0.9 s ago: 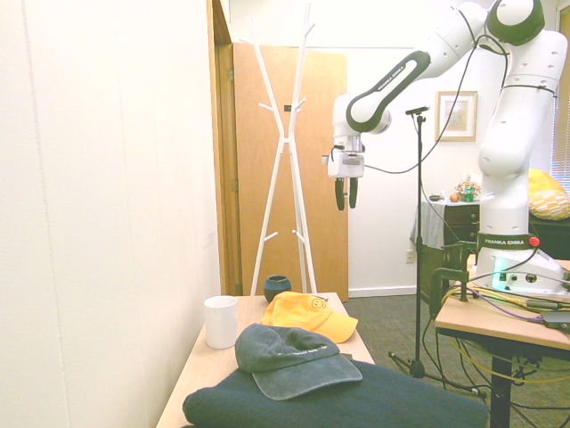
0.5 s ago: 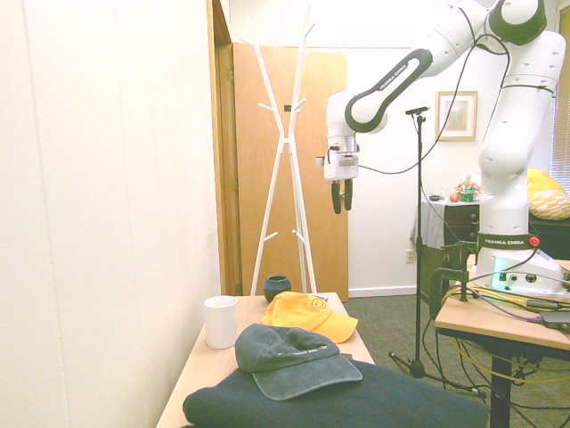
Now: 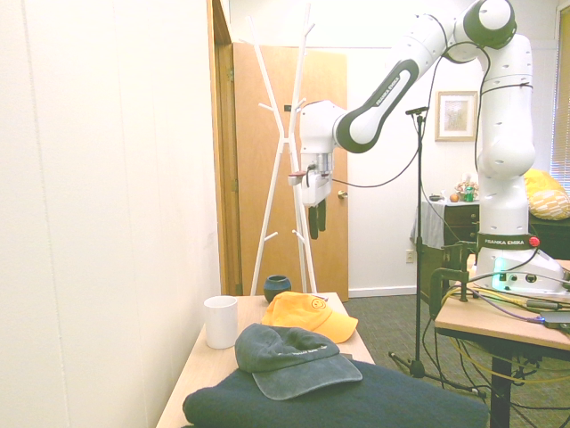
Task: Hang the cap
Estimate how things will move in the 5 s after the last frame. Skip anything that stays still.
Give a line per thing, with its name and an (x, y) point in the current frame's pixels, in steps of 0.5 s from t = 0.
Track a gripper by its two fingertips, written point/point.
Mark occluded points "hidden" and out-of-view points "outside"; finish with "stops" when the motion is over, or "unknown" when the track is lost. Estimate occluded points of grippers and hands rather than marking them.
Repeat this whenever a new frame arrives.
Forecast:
yellow cap: (308, 317) (308, 317) (308, 317) (308, 317) (308, 317) (305, 309) (301, 277) (306, 170) (313, 93) (317, 113) (320, 122)
robot gripper: (314, 239)/(322, 231) (289, 277)/(296, 266) (276, 302)/(284, 289) (276, 306)/(282, 293) (281, 305)/(285, 298) (286, 287)/(289, 283) (293, 246)/(296, 243) (303, 142)/(305, 140) (311, 66)/(314, 64) (314, 89)/(318, 86) (319, 97)/(323, 94)

